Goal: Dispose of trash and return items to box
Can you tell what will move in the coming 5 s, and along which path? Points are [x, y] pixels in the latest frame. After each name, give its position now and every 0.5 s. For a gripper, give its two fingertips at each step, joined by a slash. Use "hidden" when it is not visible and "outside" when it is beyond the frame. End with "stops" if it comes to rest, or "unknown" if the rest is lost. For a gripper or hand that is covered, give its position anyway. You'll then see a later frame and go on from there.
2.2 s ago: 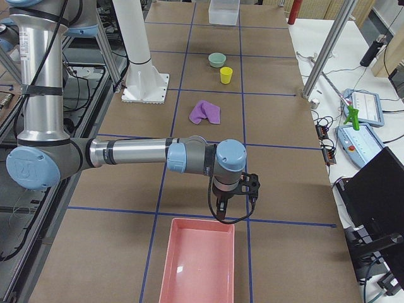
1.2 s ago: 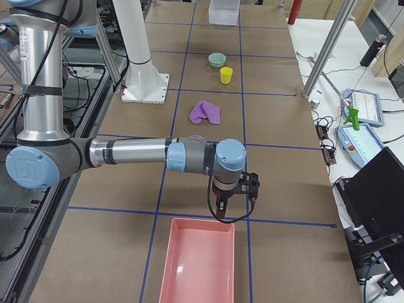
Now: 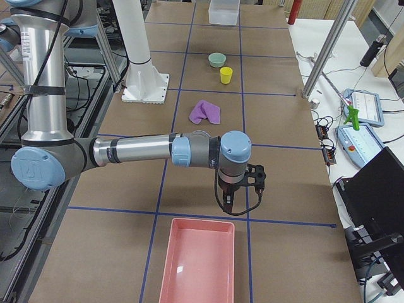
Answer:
mint green bowl: [217, 60] [217, 60] [217, 60] [217, 60] [217, 60] [217, 60] [217, 60] [220, 58] [229, 40] [235, 27] hidden
robot's left gripper: outside outside [235, 5]/[237, 11] [225, 30]/[226, 35] [221, 46]/[223, 51] [218, 50]/[219, 56] [217, 54]/[218, 58] [217, 54]/[217, 55] [223, 41]/[223, 41] [234, 20]/[234, 20] outside
robot's right gripper: [228, 186]/[227, 208] [229, 185]/[228, 207] [230, 184]/[229, 207] [229, 184]/[229, 207] [229, 183]/[229, 205] [229, 181]/[229, 203] [229, 180]/[229, 203] [230, 179]/[229, 202] [231, 158]/[231, 179] [233, 116]/[233, 133] [227, 98]/[229, 112]

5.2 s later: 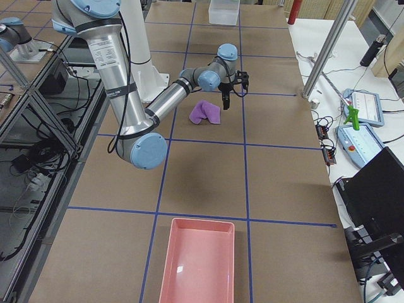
mint green bowl: hidden hidden hidden hidden hidden [227, 0] [225, 6] [224, 11] stops
purple cloth: [205, 112] [205, 112] [205, 112] [205, 109] [205, 104] [205, 100] [210, 96] [215, 91] [219, 102] [223, 124] [226, 149]
robot's left gripper: outside outside outside outside outside outside [222, 2]/[223, 3] [221, 2]/[222, 4] outside/[226, 1] outside outside
robot's right gripper: [223, 97]/[225, 110] [213, 103]/[214, 115] [209, 99]/[210, 111] [207, 102]/[207, 110] [204, 99]/[204, 99] [207, 91]/[207, 92] [211, 87]/[211, 87] [216, 81]/[216, 81] [226, 80]/[226, 81] [228, 106]/[228, 106] [230, 137]/[230, 137]

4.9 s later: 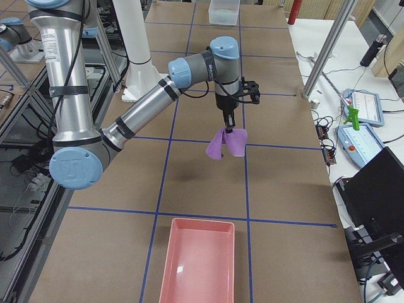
yellow cup: hidden hidden [226, 75] [226, 75] [226, 75] [226, 75] hidden hidden hidden hidden [250, 20]
purple cloth: [227, 143] [225, 187] [223, 230] [218, 253] [210, 256] [207, 258] stops
robot's left gripper: outside [238, 16]/[243, 18] [232, 38]/[237, 41] [229, 44]/[234, 47] [224, 56]/[228, 60] [221, 63]/[225, 68] [221, 69]/[224, 72] [223, 72]/[223, 72] [224, 65]/[224, 65] [240, 43]/[241, 43] [248, 13]/[248, 13]
robot's right gripper: [229, 133]/[229, 133] [233, 172]/[233, 173] [230, 219]/[230, 220] [219, 244]/[220, 252] [224, 223]/[227, 247] [230, 191]/[233, 215] [230, 164]/[232, 186] [228, 143]/[229, 164] [223, 123]/[224, 143] [218, 118]/[218, 135] [217, 133]/[217, 150]

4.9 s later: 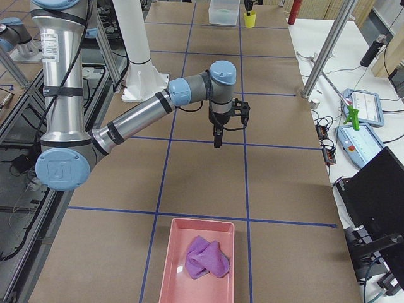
yellow cup: [250, 20] hidden hidden hidden [227, 0] [226, 2] stops
robot's left gripper: [248, 16]/[248, 16] outside outside outside outside outside outside outside outside outside outside
robot's right gripper: [217, 130]/[217, 147] [215, 155]/[215, 173] [214, 174]/[212, 194] [211, 178]/[208, 199] [211, 178]/[208, 198] [211, 177]/[208, 198] [211, 177]/[208, 197] [211, 176]/[208, 197] [213, 175]/[210, 195] [215, 174]/[213, 194] [215, 180]/[212, 200]

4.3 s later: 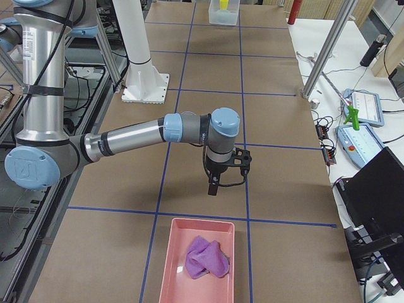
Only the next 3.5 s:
robot's right gripper: [214, 174]/[212, 194] [215, 175]/[213, 196] [217, 184]/[214, 205] [218, 183]/[216, 204] [218, 183]/[216, 205] stops

